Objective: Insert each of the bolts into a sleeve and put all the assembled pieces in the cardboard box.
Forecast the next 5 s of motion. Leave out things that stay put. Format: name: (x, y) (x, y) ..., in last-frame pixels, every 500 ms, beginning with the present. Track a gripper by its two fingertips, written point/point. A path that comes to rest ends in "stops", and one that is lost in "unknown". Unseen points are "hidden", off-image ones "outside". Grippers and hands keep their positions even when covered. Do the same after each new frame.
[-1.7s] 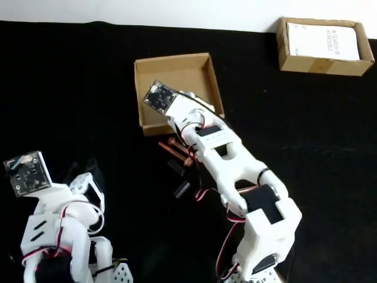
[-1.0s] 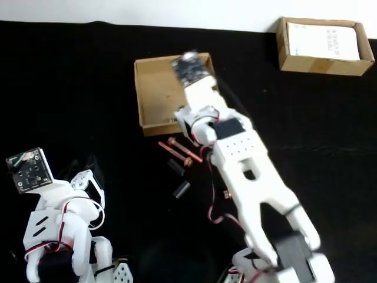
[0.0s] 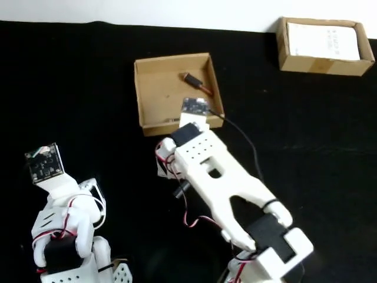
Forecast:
copper bolt: hidden (243, 191) (243, 191) (243, 191) (243, 191) (243, 191) (243, 191) (243, 182) (243, 172) (243, 161) (243, 159)
black sleeve: hidden hidden hidden hidden (254, 196) (254, 196) (254, 196) (255, 192) (255, 188) (255, 184) (255, 185)
left gripper: (75, 179)/(92, 175) (77, 184)/(93, 181) (81, 189)/(97, 185) (77, 182)/(94, 178) (94, 159)/(116, 155) (187, 176)/(204, 178) (220, 187)/(237, 190) (225, 177)/(242, 180) (223, 162)/(239, 165) (221, 147)/(236, 150) (230, 144)/(250, 146)
right gripper: (178, 172)/(197, 171) (176, 186)/(192, 186) (178, 189)/(188, 190) (174, 166)/(185, 166) (262, 110)/(273, 112) (332, 171)/(342, 176) (360, 222)/(366, 230) (365, 228)/(372, 236) (365, 222)/(373, 229) (365, 217)/(373, 223) (366, 202)/(375, 207)

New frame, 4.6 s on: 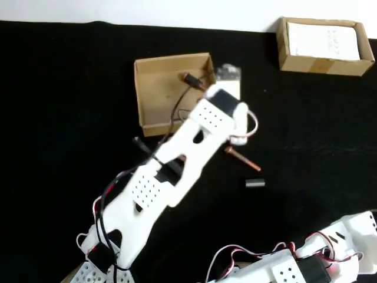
copper bolt: (243, 159) (243, 159) (239, 161) (233, 164) (228, 166) (230, 136) (223, 110) (203, 92) (208, 90) (227, 98) (242, 106)
black sleeve: hidden hidden hidden hidden hidden hidden (259, 155) (240, 159) (233, 160) (233, 159) (234, 156)
left gripper: (220, 144)/(236, 147) (231, 147)/(252, 149) (229, 153)/(247, 154) (226, 154)/(239, 154) (223, 154)/(231, 154) (227, 127)/(235, 128) (219, 105)/(228, 108) (196, 91)/(206, 97) (202, 90)/(212, 96) (221, 99)/(231, 103) (237, 107)/(246, 111)
right gripper: (365, 216)/(373, 222) (366, 201)/(375, 206) (365, 199)/(375, 204) (365, 196)/(375, 202) (365, 194)/(375, 200) (297, 169)/(309, 171) (249, 156)/(263, 155) (231, 162)/(245, 161) (223, 164)/(237, 163) (224, 162)/(238, 161) (225, 160)/(239, 158)

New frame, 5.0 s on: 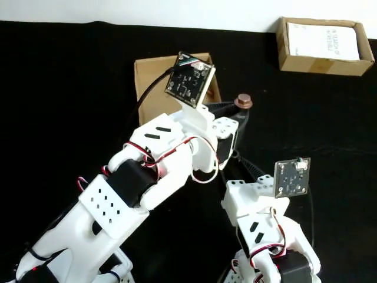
copper bolt: (242, 106) (237, 117) (236, 129) (234, 153) (246, 142) (238, 117) (200, 103) hidden hidden hidden (188, 106)
black sleeve: (234, 156) (234, 156) hidden hidden (247, 146) (252, 115) hidden hidden hidden hidden (183, 104)
left gripper: (237, 107)/(246, 111) (233, 118)/(242, 122) (231, 130)/(240, 135) (224, 155)/(233, 160) (191, 151)/(210, 162) (109, 139)/(117, 138) (73, 152)/(81, 154) (74, 163)/(83, 161) (75, 173)/(85, 169) (76, 177)/(87, 173) (78, 178)/(89, 173)
right gripper: (225, 160)/(239, 158) (224, 160)/(239, 159) (224, 160)/(239, 159) (227, 158)/(242, 157) (236, 143)/(253, 144) (234, 109)/(249, 110) (195, 103)/(207, 97) (188, 106)/(200, 98) (181, 110)/(192, 99) (194, 130)/(206, 118) (222, 161)/(232, 149)

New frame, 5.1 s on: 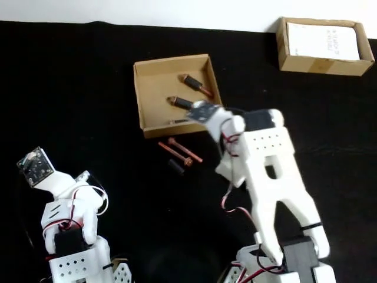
left gripper: (78, 178)/(90, 173) (79, 178)/(90, 174) (80, 179)/(91, 174) (81, 179)/(92, 175) (81, 179)/(92, 175) (86, 185)/(97, 181) (86, 185)/(97, 181) (86, 185)/(97, 181) (90, 185)/(100, 181) (96, 185)/(107, 182) (118, 171)/(129, 170)
right gripper: (227, 167)/(237, 155) (238, 172)/(247, 159) (248, 176)/(257, 164) (257, 182)/(267, 171) (260, 190)/(277, 189) (268, 211)/(286, 213) (267, 215)/(283, 218) (267, 219)/(280, 223) (280, 200)/(293, 204) (304, 164)/(315, 169) (305, 160)/(316, 165)

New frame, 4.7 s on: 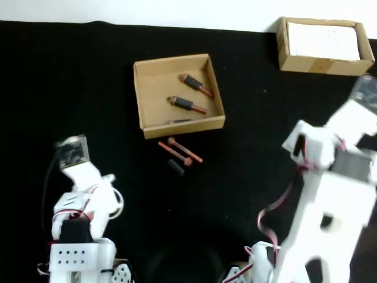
black sleeve: hidden hidden (301, 177) (300, 180) (299, 182) (300, 181) (300, 180) (306, 171) (297, 167) (280, 156) hidden
copper bolt: (185, 150) (185, 150) (185, 150) (185, 150) (185, 150) (185, 150) (185, 150) (186, 147) (207, 92) (198, 89) (196, 110)
left gripper: (98, 185)/(109, 182) (131, 161)/(143, 162) (170, 145)/(183, 146) (169, 145)/(183, 147) (169, 145)/(183, 147) (164, 148)/(176, 148) (173, 143)/(183, 141) (179, 138)/(188, 136) (203, 91)/(214, 92) (192, 89)/(205, 96) (188, 108)/(202, 117)
right gripper: (313, 150)/(324, 155) (299, 166)/(310, 172) (287, 174)/(303, 179) (286, 176)/(301, 182) (285, 178)/(299, 185) (286, 177)/(301, 184) (286, 176)/(301, 183) (291, 165)/(306, 173) (283, 160)/(300, 168) (265, 151)/(285, 157) (249, 149)/(269, 152)

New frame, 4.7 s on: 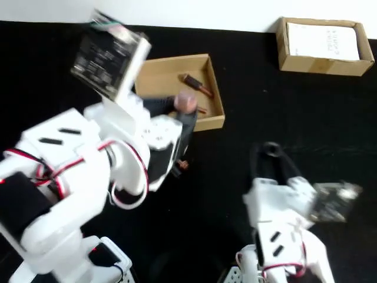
black sleeve: (272, 150) hidden hidden hidden hidden (231, 159) (237, 156) (236, 100) hidden hidden hidden
copper bolt: (186, 106) (203, 113) (221, 120) (235, 127) (234, 137) (241, 146) (239, 149) (236, 93) hidden hidden hidden
left gripper: (177, 104)/(191, 113) (195, 110)/(209, 120) (213, 117)/(227, 126) (227, 124)/(241, 133) (225, 134)/(240, 146) (216, 147)/(238, 165) (179, 135)/(206, 147) (110, 151)/(120, 154) (90, 173)/(97, 174) (89, 178)/(96, 179) (89, 179)/(96, 179)
right gripper: (256, 146)/(277, 150) (244, 151)/(263, 153) (231, 157)/(248, 156) (221, 161)/(237, 158) (222, 161)/(237, 158) (223, 159)/(239, 157) (225, 151)/(245, 152) (222, 96)/(245, 98) (195, 85)/(208, 80) (186, 97)/(197, 89) (182, 110)/(195, 102)

